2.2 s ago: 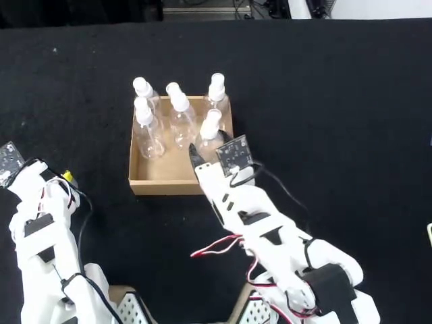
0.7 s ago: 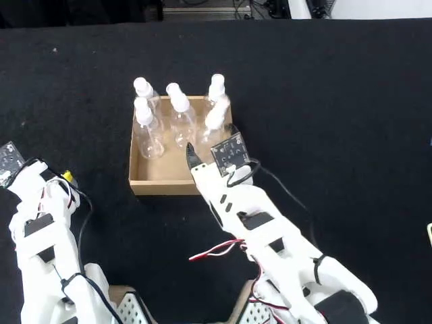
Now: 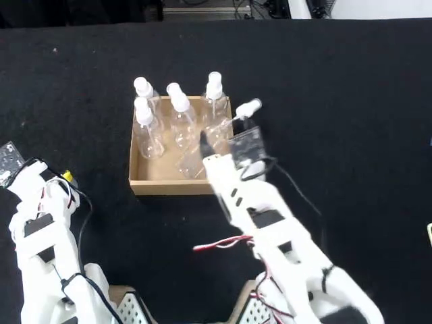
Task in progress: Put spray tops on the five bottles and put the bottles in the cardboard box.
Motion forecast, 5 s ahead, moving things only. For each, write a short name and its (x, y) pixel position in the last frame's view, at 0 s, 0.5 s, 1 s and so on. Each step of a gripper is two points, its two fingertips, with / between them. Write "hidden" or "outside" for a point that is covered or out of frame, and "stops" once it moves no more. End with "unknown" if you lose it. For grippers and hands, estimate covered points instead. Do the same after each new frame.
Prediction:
clear plastic bottle: (204, 150) (204, 150) (204, 150) (204, 150) (204, 150) (204, 149) (207, 145) (223, 135) (265, 124) (318, 109) (331, 96)
white spray top: (246, 111) (246, 111) (246, 111) (246, 111) (246, 111) (246, 110) (250, 106) (265, 96) (302, 82) (357, 57) (381, 15)
clear bottle with white spray top: (214, 103) (214, 103) (214, 103) (214, 103) (214, 103) (206, 102) stops
right gripper: (203, 130)/(247, 117) (225, 122)/(264, 116) (211, 127)/(247, 129) (197, 133)/(230, 141) (184, 138)/(213, 154) (184, 137)/(213, 155) (187, 136)/(216, 153) (205, 130)/(232, 144) (246, 119)/(274, 133) (300, 108)/(329, 117) (309, 97)/(344, 102)

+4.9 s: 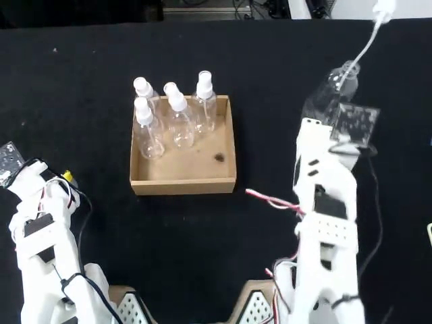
clear plastic bottle: (328, 97) (343, 91) (275, 99) (248, 107) (224, 108) (202, 110) (194, 113) stops
white spray top: (381, 15) hidden (272, 161) (248, 163) (190, 146) (144, 135) (136, 139) (111, 130) (99, 103) stops
left gripper: (61, 173)/(67, 171) (61, 173)/(67, 171) (61, 173)/(67, 171) (61, 163)/(67, 161) (86, 146)/(91, 144) (110, 136)/(114, 135) (107, 154)/(112, 154) (55, 167)/(61, 165) (100, 148)/(106, 149) (86, 124)/(96, 124) (78, 108)/(101, 107)
right gripper: (308, 99)/(339, 103) (313, 88)/(366, 98) (254, 99)/(301, 91) (227, 112)/(270, 99) (206, 117)/(241, 98) (187, 123)/(216, 98) (180, 126)/(207, 101) stops

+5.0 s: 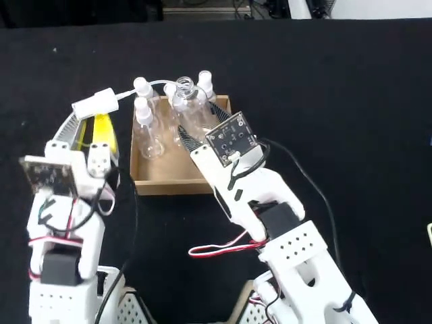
clear plastic bottle: (194, 112) (194, 112) (195, 113) (196, 114) (196, 115) (279, 90) (395, 109) (396, 140) (391, 145) (389, 148) (388, 142)
white spray top: (99, 103) (124, 91) (144, 85) (161, 79) (179, 73) (296, 36) (430, 75) (427, 111) (421, 117) (429, 122) (416, 111)
left gripper: (78, 108)/(101, 107) (106, 82)/(118, 83) (127, 74)/(135, 76) (145, 71)/(152, 73) (163, 67)/(169, 70) (62, 78)/(70, 79) (53, 128)/(60, 127) (69, 158)/(75, 157) stops
right gripper: (179, 125)/(209, 101) (179, 125)/(209, 101) (179, 125)/(209, 101) (178, 126)/(208, 100) (178, 126)/(208, 100) (265, 80)/(296, 81) (378, 106)/(405, 118) (379, 134)/(406, 149) (372, 140)/(402, 154) (370, 141)/(402, 155) (365, 136)/(410, 148)

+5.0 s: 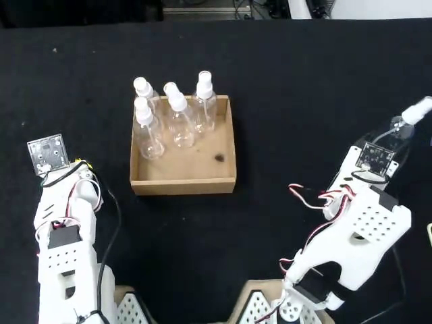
clear plastic bottle: (388, 142) (391, 142) (398, 140) (400, 140) (401, 140) (402, 140) (402, 140) (402, 140) (384, 131) (307, 116) (235, 128)
white spray top: (416, 111) (419, 111) (428, 112) (429, 114) (431, 116) (431, 117) (431, 117) (431, 116) (415, 103) (335, 78) (249, 90)
right gripper: (365, 136)/(410, 148) (370, 134)/(413, 147) (382, 130)/(423, 144) (383, 130)/(425, 145) (384, 131)/(427, 146) (388, 128)/(427, 144) (395, 119)/(426, 139) (398, 118)/(423, 139) (380, 110)/(402, 128) (297, 97)/(324, 105) (219, 113)/(251, 109)

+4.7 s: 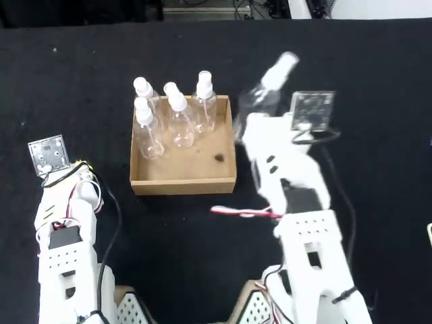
clear plastic bottle: (255, 115) (221, 137) (217, 138) (208, 145) (208, 146) (208, 146) (209, 145) (212, 148) (217, 155) stops
white spray top: (279, 72) (229, 103) (223, 105) (209, 115) (209, 117) (209, 116) (210, 115) (215, 117) (222, 126) stops
right gripper: (242, 98)/(273, 101) (204, 124)/(237, 115) (200, 126)/(232, 115) (192, 138)/(219, 125) (192, 140)/(218, 126) (193, 139)/(219, 125) (193, 136)/(220, 123) (195, 135)/(226, 122) (197, 136)/(234, 122) (198, 134)/(240, 121) (210, 114)/(262, 100)

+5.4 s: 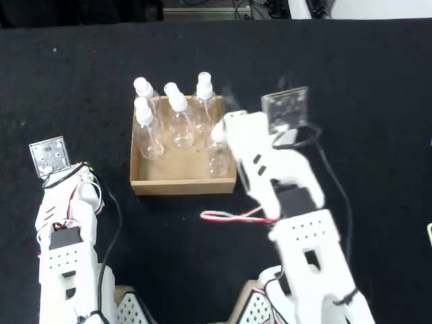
left gripper: (76, 165)/(82, 164) (76, 174)/(82, 172) (72, 165)/(78, 164) (84, 175)/(90, 174) (97, 203)/(102, 203) (97, 219)/(102, 218) stops
right gripper: (226, 88)/(287, 75) (289, 116)/(308, 118) (289, 183)/(297, 182) (289, 210)/(296, 210) (287, 221)/(293, 221) (287, 221)/(293, 221) (287, 221)/(293, 221) (287, 221)/(293, 221) (287, 221)/(293, 221) (273, 221)/(279, 221) (273, 221)/(279, 221)

